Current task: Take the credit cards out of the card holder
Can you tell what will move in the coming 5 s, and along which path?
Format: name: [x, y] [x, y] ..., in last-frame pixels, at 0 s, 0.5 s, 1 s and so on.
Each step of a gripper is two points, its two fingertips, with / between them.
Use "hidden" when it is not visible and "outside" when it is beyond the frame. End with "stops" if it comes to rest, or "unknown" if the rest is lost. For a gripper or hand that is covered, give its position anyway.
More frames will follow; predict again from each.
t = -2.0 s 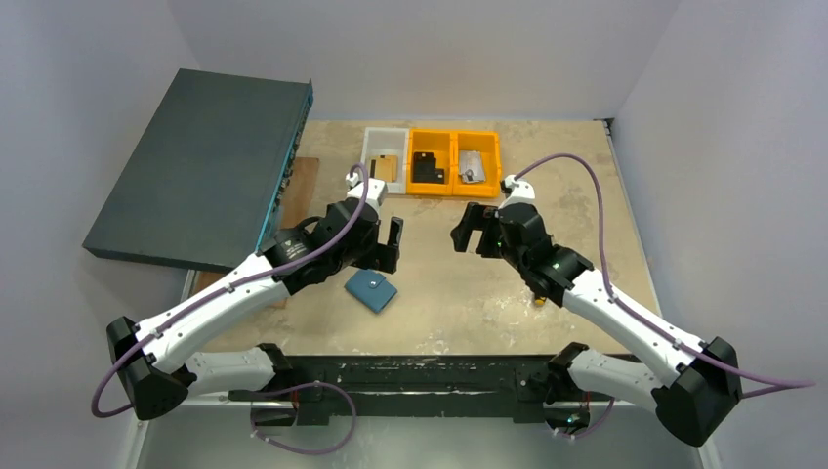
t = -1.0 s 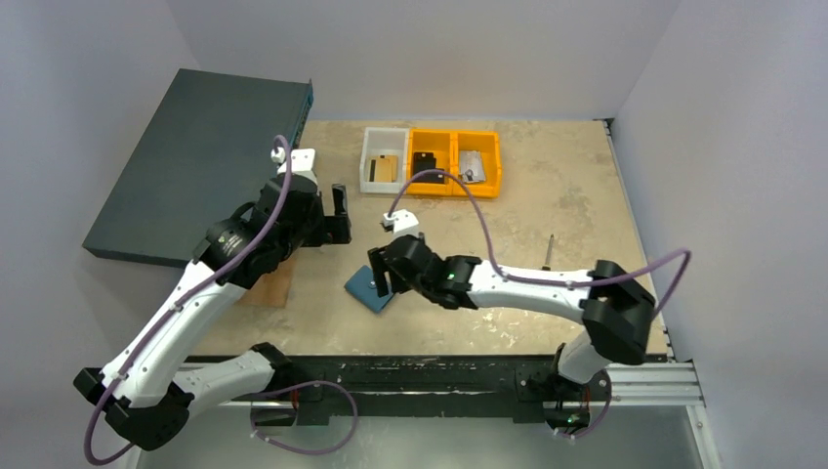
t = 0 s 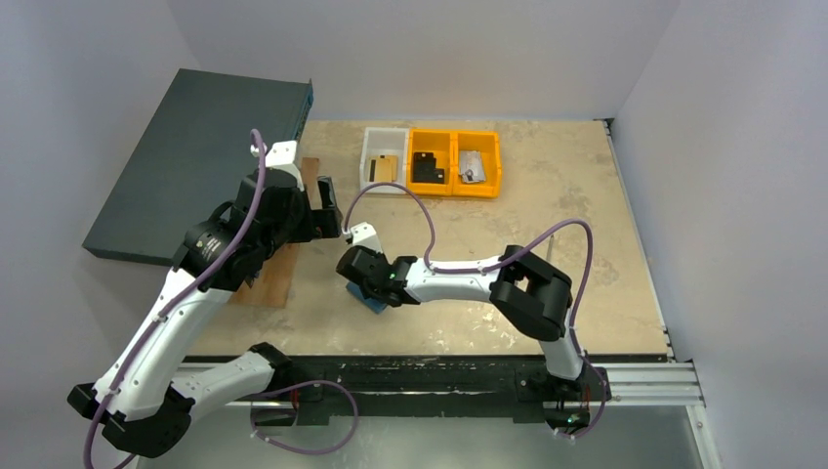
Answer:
blue card holder: [371, 291] [374, 294] [402, 295] [408, 294] [407, 292] [406, 290] stops
robot's left gripper: [298, 218]/[342, 214] [303, 220]/[346, 217] [326, 240]/[365, 238] [359, 286]/[378, 285] [366, 293]/[373, 292] [382, 293]/[387, 293] [388, 291]/[392, 290] [387, 292]/[390, 291] [371, 278]/[383, 277] [362, 276]/[374, 274] [357, 277]/[369, 276]
robot's right gripper: [368, 281]/[375, 277] [373, 282]/[374, 282] [402, 282]/[402, 282] [410, 284]/[420, 282] [408, 287]/[417, 285] [407, 286]/[407, 286] [408, 284]/[408, 284] [412, 282]/[412, 282] [429, 267]/[429, 267] [394, 279]/[409, 278] [410, 282]/[413, 282]

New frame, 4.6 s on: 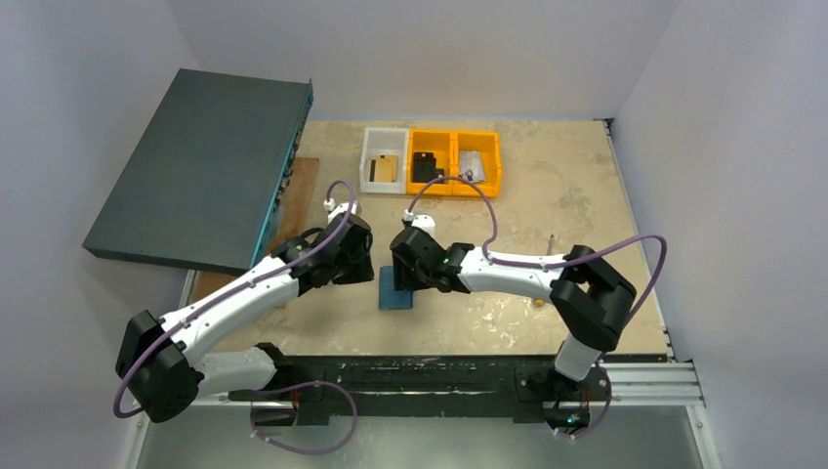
blue card holder: [396, 288] [404, 286] [412, 285] [414, 284] [422, 284] [413, 281] stops
robot's left gripper: [360, 274]/[372, 273] [358, 277]/[370, 276] [365, 282]/[379, 280] [372, 285]/[386, 284] [383, 293]/[392, 293] [393, 291]/[401, 290] [413, 282]/[420, 282] [428, 282]/[436, 281] [426, 282]/[434, 281] [415, 274]/[427, 273] [383, 280]/[391, 279]
robot's right gripper: [396, 280]/[411, 279] [412, 281]/[413, 281] [417, 265]/[417, 265] [424, 270]/[424, 270] [458, 285]/[458, 285] [446, 276]/[446, 276] [442, 278]/[447, 278] [445, 268]/[451, 268] [433, 283]/[433, 283] [433, 287]/[433, 287] [418, 278]/[419, 278]

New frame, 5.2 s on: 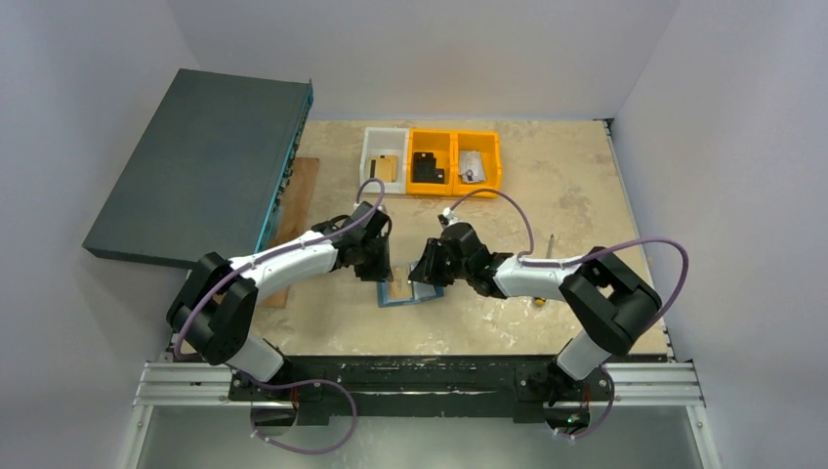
gold credit card: [400, 285] [402, 285] [404, 284] [406, 283] [407, 282] [409, 281] [409, 281] [412, 280] [417, 277] [419, 277] [427, 274]
robot's right gripper: [410, 276]/[412, 277] [406, 281]/[411, 282] [409, 279]/[414, 281] [411, 283]/[413, 284] [417, 282]/[417, 282] [419, 280]/[421, 281] [418, 279]/[419, 280] [421, 278]/[421, 278] [427, 273]/[430, 275] [419, 273]/[422, 275] [428, 274]/[428, 274]

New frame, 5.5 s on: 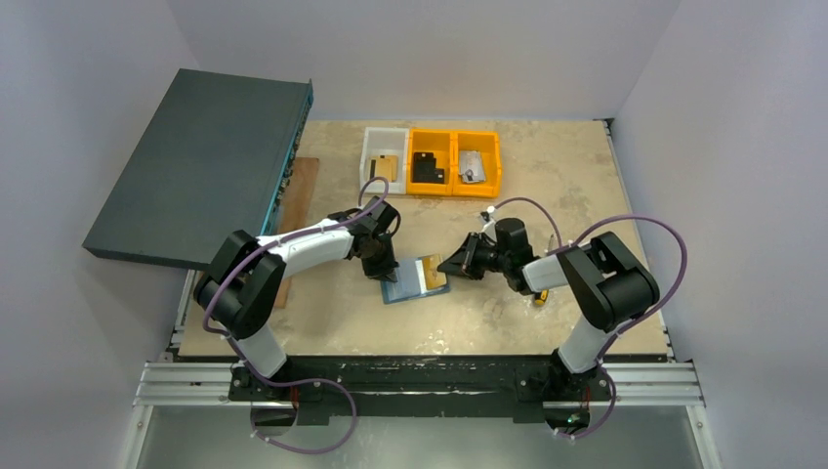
gold credit card: [435, 272] [432, 250] [416, 193] [403, 175] [392, 171] [386, 168] stops
robot's left gripper: [394, 280]/[394, 280] [382, 271]/[392, 269] [349, 247]/[386, 244] [331, 249]/[371, 248] [329, 251]/[370, 251] [329, 256]/[369, 256] [323, 253]/[363, 250] [321, 260]/[361, 258] [326, 263]/[366, 260] [347, 276]/[379, 273] [379, 280]/[391, 277]
robot's right gripper: [439, 268]/[439, 268] [438, 248]/[438, 248] [421, 189]/[421, 189] [402, 149]/[402, 149] [386, 150]/[389, 153] [386, 151]/[395, 155] [380, 237]/[392, 237] [390, 271]/[403, 268] [393, 280]/[405, 277] [400, 278]/[401, 278] [401, 279]/[401, 279]

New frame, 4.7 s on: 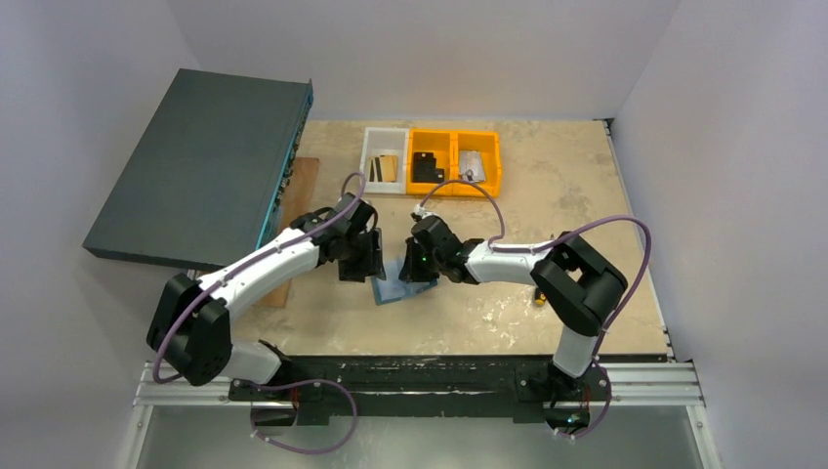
robot's left gripper: [368, 280]/[384, 277] [380, 286]/[392, 283] [380, 292]/[393, 288] [388, 291]/[392, 290] [390, 289]/[390, 289] [389, 287]/[389, 287] [397, 281]/[398, 280] [403, 274]/[419, 271] [416, 270]/[437, 265] [405, 263]/[428, 259] [372, 273]/[376, 272]
robot's right gripper: [401, 278]/[401, 278] [398, 279]/[398, 279] [397, 280]/[397, 280] [397, 280]/[397, 280] [394, 279]/[402, 280] [410, 276]/[419, 276] [420, 280]/[422, 280] [422, 281]/[424, 281] [431, 272]/[433, 272] [427, 273]/[431, 273] [396, 276]/[403, 276]

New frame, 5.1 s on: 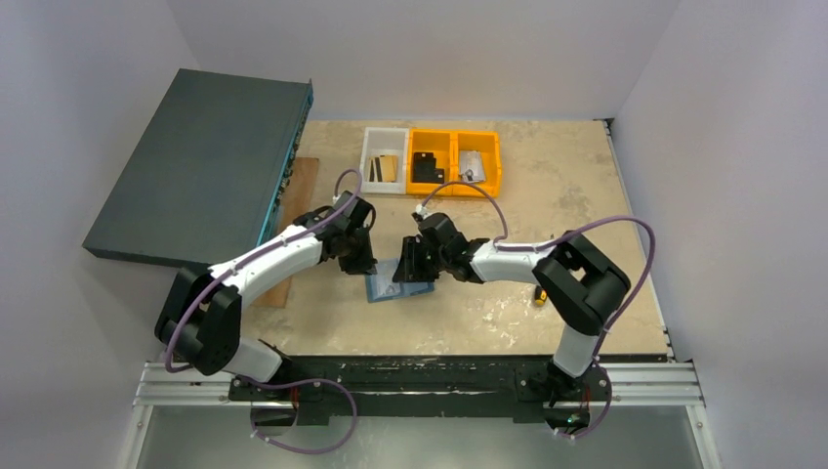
silver credit card: [386, 281] [382, 278] [381, 277] [385, 276] [386, 276] [390, 276] [393, 276] [395, 276] [395, 276] [399, 275] [402, 275]
robot's right gripper: [394, 278]/[401, 279] [389, 278]/[396, 278] [388, 277]/[395, 277] [390, 273]/[395, 274] [392, 273]/[396, 274] [393, 274]/[397, 275] [405, 275]/[409, 277] [406, 276]/[407, 277] [406, 275]/[406, 275] [414, 273]/[414, 273] [414, 271]/[415, 272]

